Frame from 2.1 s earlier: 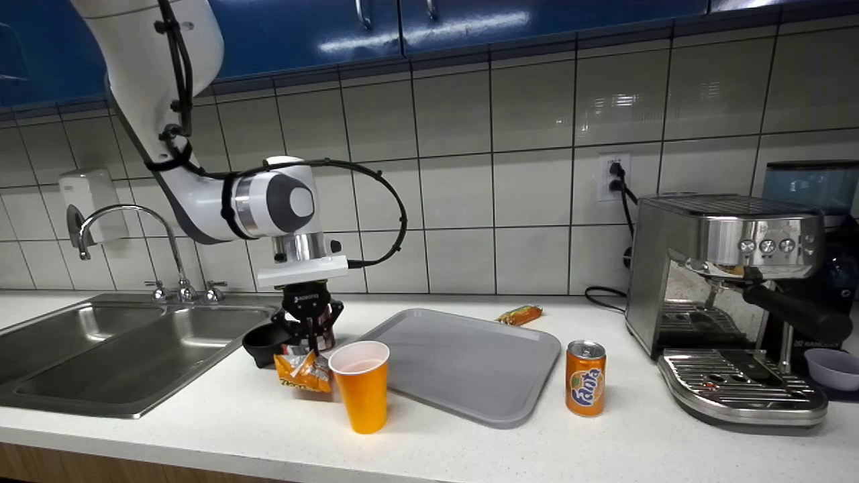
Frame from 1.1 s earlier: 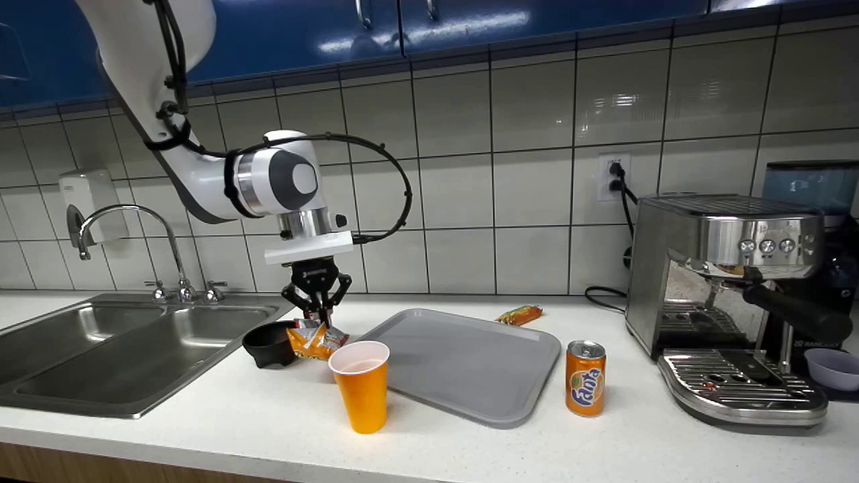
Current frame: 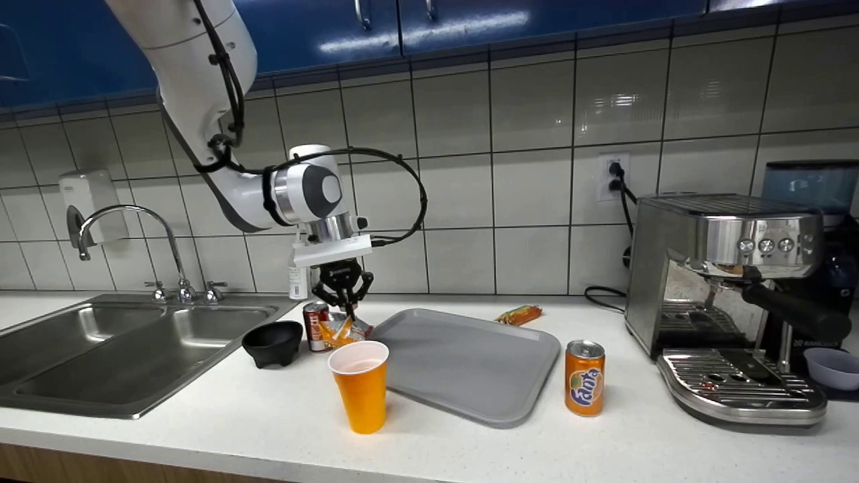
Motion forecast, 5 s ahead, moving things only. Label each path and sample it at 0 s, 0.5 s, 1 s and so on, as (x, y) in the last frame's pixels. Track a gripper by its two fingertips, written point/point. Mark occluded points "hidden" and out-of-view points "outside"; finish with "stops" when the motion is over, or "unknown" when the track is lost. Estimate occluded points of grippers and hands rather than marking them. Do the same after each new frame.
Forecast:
orange snack bag: (345, 331) (360, 334) (374, 337) stops
gripper: (352, 320)/(352, 320) (381, 322)/(381, 322) (384, 323)/(384, 323) (384, 323)/(384, 323) (390, 321)/(379, 324) (399, 308)/(367, 317) (395, 300)/(355, 309) (382, 299)/(338, 308) (363, 303)/(317, 310) (347, 322)/(297, 327) (346, 343)/(295, 347)

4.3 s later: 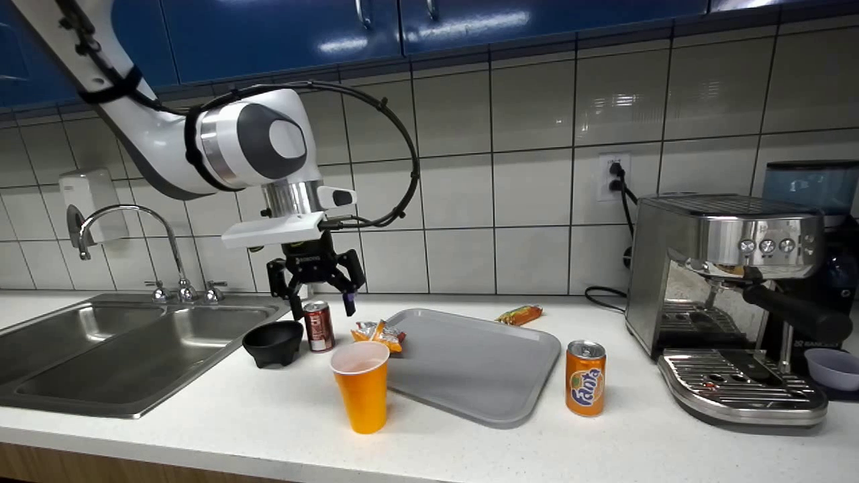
orange plastic cup: (362, 386) (362, 386) (362, 386) (362, 386) (362, 386) (360, 384) (359, 375) (361, 356) (363, 336) (372, 329) (386, 329)
gripper: (351, 313)/(302, 318) (345, 339)/(295, 343) (347, 345)/(297, 349) (352, 352)/(304, 355) (351, 362)/(309, 364) (340, 367)/(326, 367) (337, 362)/(334, 362) (335, 342)/(333, 342) (339, 320)/(337, 321) (352, 307)/(350, 307) (368, 312)/(365, 312)

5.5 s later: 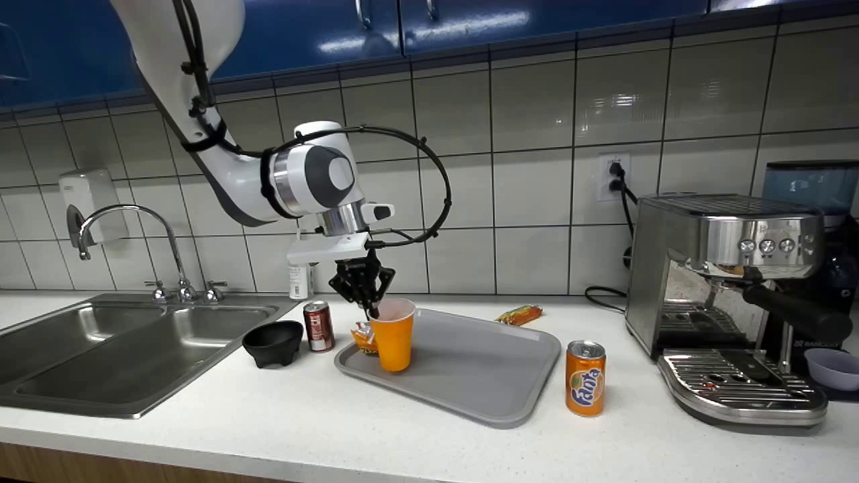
gripper: (375, 318)/(372, 319) (378, 320)/(375, 320) (385, 319)/(368, 321) (395, 303)/(356, 308) (401, 289)/(361, 295) (418, 287)/(378, 291) (426, 289)/(385, 293) (426, 289)/(385, 294) (426, 288)/(386, 292) (437, 280)/(399, 283) (451, 276)/(415, 279)

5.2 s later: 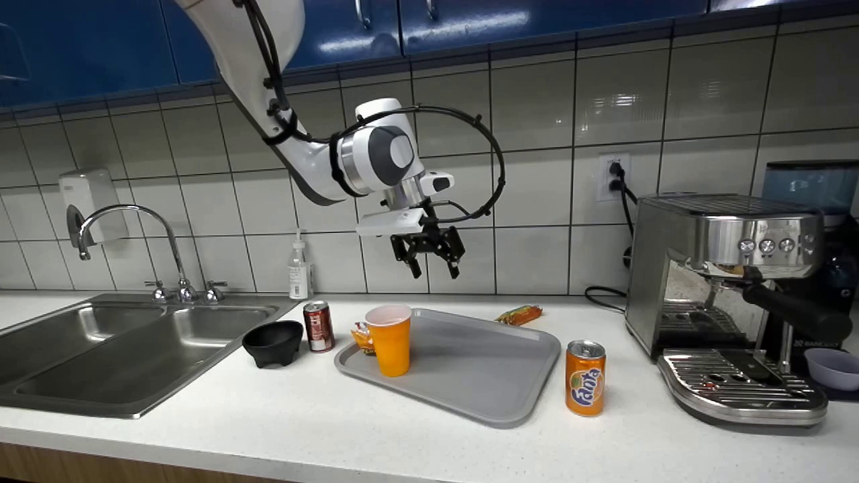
gripper: (455, 276)/(419, 278) (469, 278)/(434, 278) (480, 281)/(447, 280) (485, 282)/(452, 280) (486, 281)/(454, 279) (486, 281)/(454, 279) (490, 285)/(458, 283) (487, 288)/(455, 285) (478, 288)/(445, 285) (471, 290)/(437, 286) (479, 292)/(445, 287)

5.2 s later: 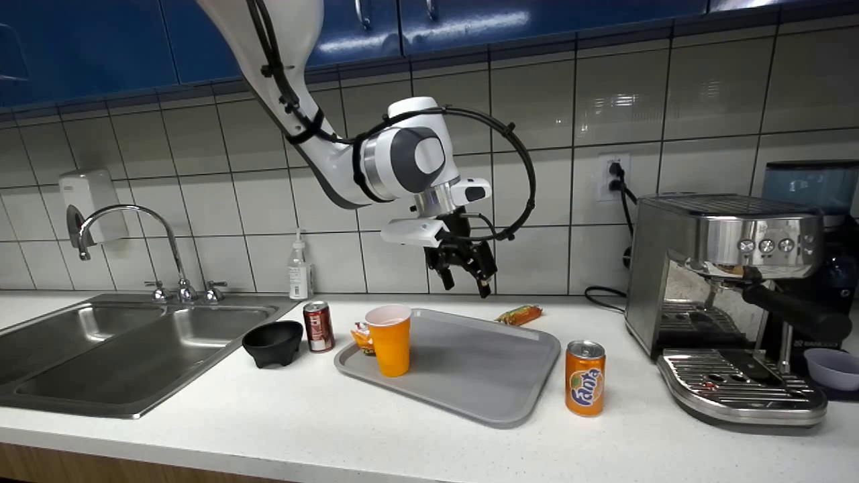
gripper: (486, 295)/(451, 289) (505, 300)/(469, 293) (522, 304)/(486, 295) (542, 308)/(507, 296) (565, 316)/(529, 301) (577, 336)/(542, 317) (590, 357)/(556, 334) (600, 365)/(567, 340) (607, 372)/(574, 348) (607, 376)/(579, 355) (605, 374)/(583, 357)

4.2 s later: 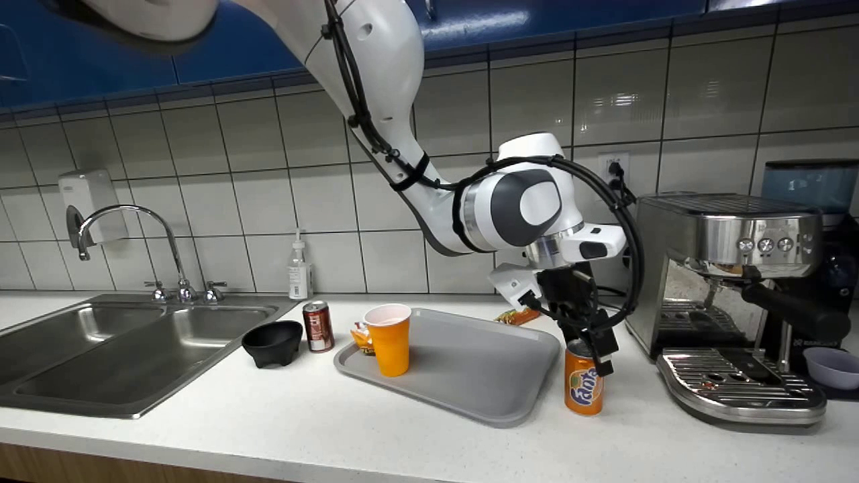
orange Fanta can: (584, 377) (585, 377) (585, 377) (581, 364) (571, 342) (550, 336) (527, 333) (505, 329) (497, 331) (491, 334) (491, 337)
gripper: (608, 374)/(575, 350) (605, 374)/(582, 358) (604, 373)/(582, 357) (599, 359)/(577, 345) (589, 336)/(568, 325) (562, 322)/(542, 312) (537, 317)/(518, 310) (518, 319)/(499, 312) (506, 322)/(488, 315) stops

